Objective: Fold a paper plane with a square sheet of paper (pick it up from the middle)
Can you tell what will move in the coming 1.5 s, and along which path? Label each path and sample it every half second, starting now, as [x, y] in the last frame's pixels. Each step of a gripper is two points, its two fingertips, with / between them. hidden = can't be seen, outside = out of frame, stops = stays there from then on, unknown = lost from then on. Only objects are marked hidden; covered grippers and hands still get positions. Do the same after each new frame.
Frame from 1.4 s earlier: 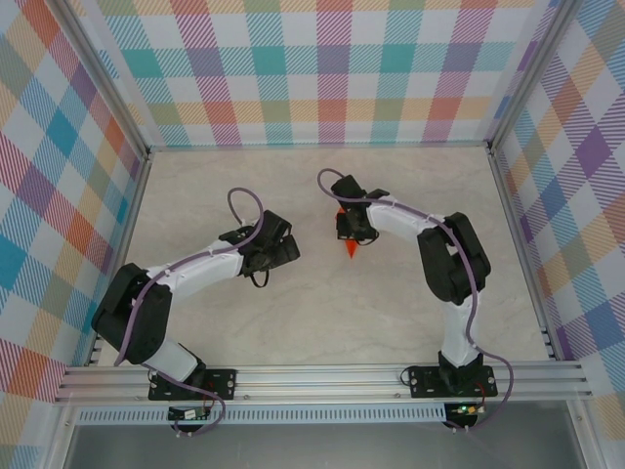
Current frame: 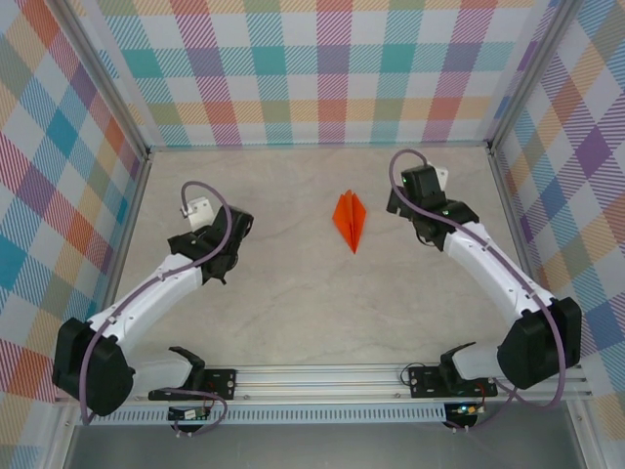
robot's left gripper: [179, 238]/[216, 224] [162, 256]/[197, 244] [184, 242]/[218, 235] [196, 236]/[229, 232]
robot's right gripper: [399, 196]/[437, 205] [441, 229]/[476, 240] [426, 222]/[460, 228] [414, 221]/[448, 222]

